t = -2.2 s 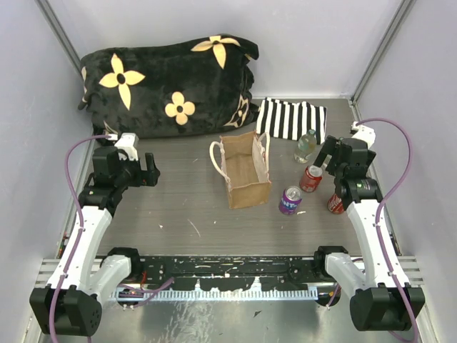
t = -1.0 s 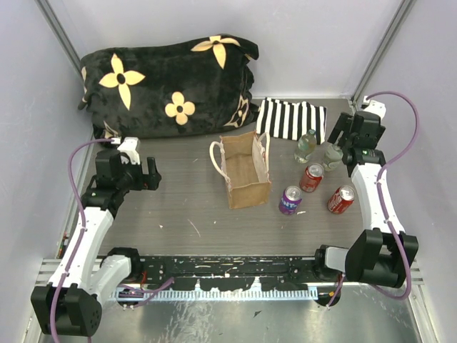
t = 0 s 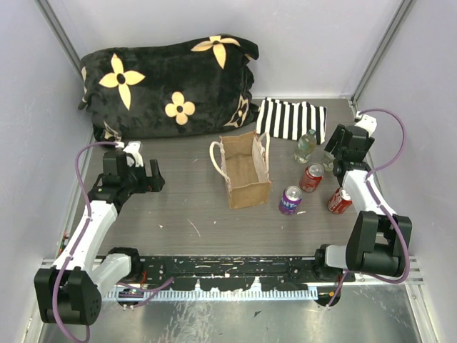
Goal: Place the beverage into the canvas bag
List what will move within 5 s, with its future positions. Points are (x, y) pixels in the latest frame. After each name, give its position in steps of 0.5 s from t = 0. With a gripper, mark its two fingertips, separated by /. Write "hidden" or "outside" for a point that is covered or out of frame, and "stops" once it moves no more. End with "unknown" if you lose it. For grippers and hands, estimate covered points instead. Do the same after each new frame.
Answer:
clear glass bottle: (333, 156) (333, 156) (332, 156) (332, 156) (331, 158) (330, 159) (330, 156) (329, 142) (327, 121) (300, 98) (259, 91)
robot's right gripper: (335, 143)/(353, 151) (336, 141)/(352, 149) (337, 141)/(350, 147) (341, 139)/(348, 143) (340, 140)/(347, 143) (338, 140)/(345, 144) (338, 138)/(346, 141) (341, 122)/(348, 125) (340, 101)/(347, 104) (320, 76)/(326, 79) (266, 67)/(273, 69)

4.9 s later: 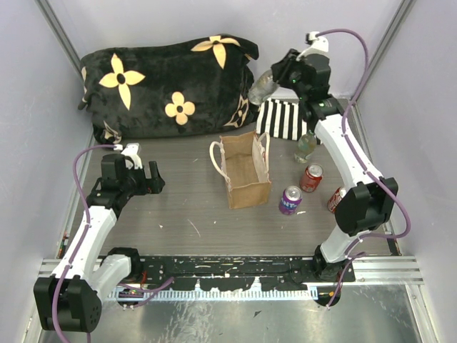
clear glass bottle: (264, 87) (230, 121) (236, 140) (237, 143) (239, 153) (236, 160) stops
robot's right gripper: (273, 66)/(280, 68) (228, 100)/(236, 98) (231, 122)/(239, 119) (232, 123)/(239, 121) (231, 133)/(239, 131) (230, 141)/(237, 139) (229, 141)/(236, 139) (224, 133)/(239, 129) (225, 120)/(246, 116) (270, 74)/(293, 77) (299, 130)/(319, 134)

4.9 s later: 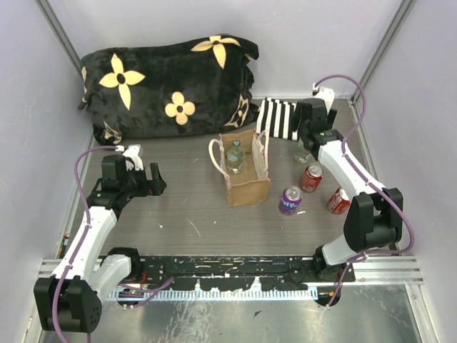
clear glass bottle: (306, 146) (306, 146) (307, 147) (308, 148) (305, 145) (300, 135) (289, 126) (272, 114) (260, 104) (249, 118) (255, 134)
robot's right gripper: (300, 123)/(320, 128) (303, 133)/(323, 139) (309, 134)/(319, 138) (313, 134)/(320, 136) (311, 127)/(318, 129) (306, 119)/(313, 121) (295, 111)/(302, 112) (281, 97)/(288, 98) (270, 87)/(277, 88) (259, 100)/(267, 100) (263, 116)/(271, 116)

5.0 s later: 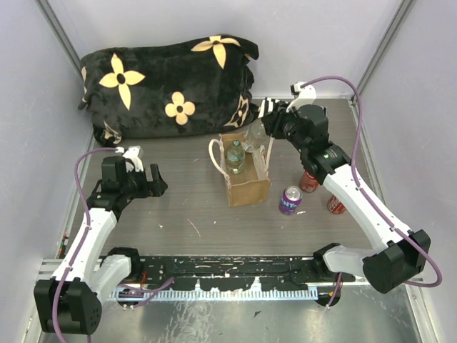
clear glass bottle: (256, 136) (255, 148) (254, 156) (253, 158) (254, 161) (253, 165) stops
robot's right gripper: (263, 118)/(270, 118) (261, 130)/(268, 130) (254, 139)/(261, 138) (251, 138)/(259, 136) (250, 144)/(258, 142) (250, 148)/(257, 146) (249, 150)/(256, 148) (248, 151)/(255, 149) (244, 150)/(259, 146) (242, 122)/(262, 118) (292, 95)/(313, 99)

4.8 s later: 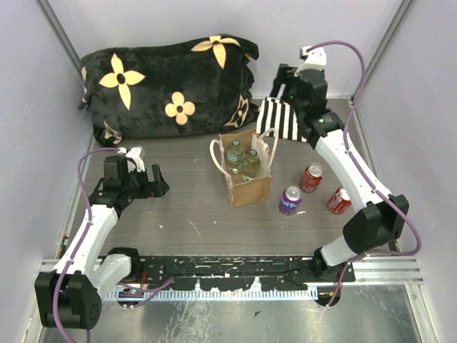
red cola can: (311, 179) (311, 179) (311, 179) (311, 179) (311, 179) (311, 179) (311, 156) (304, 128) (279, 113) (241, 124) (236, 155)
robot's right gripper: (275, 82)/(297, 84) (303, 139)/(323, 144) (302, 163)/(323, 167) (302, 169)/(323, 174) (302, 176)/(323, 181) (305, 176)/(322, 180) (305, 164)/(323, 168) (302, 121)/(320, 126) (283, 103)/(300, 108) (242, 128)/(259, 125) (236, 157)/(254, 151)

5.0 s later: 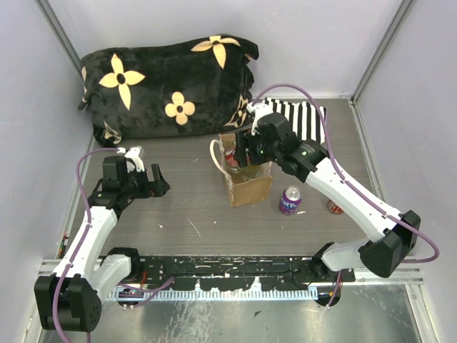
red cola can: (236, 155) (236, 163) (238, 170) stops
robot's right gripper: (236, 156)/(254, 151) (234, 164)/(252, 157) (232, 169)/(249, 163) (230, 175)/(246, 167) (229, 176)/(244, 168) (226, 174)/(244, 166) (224, 166)/(242, 158) (230, 134)/(253, 128) (285, 165)/(311, 166) (284, 194)/(308, 197) (280, 198)/(302, 201)

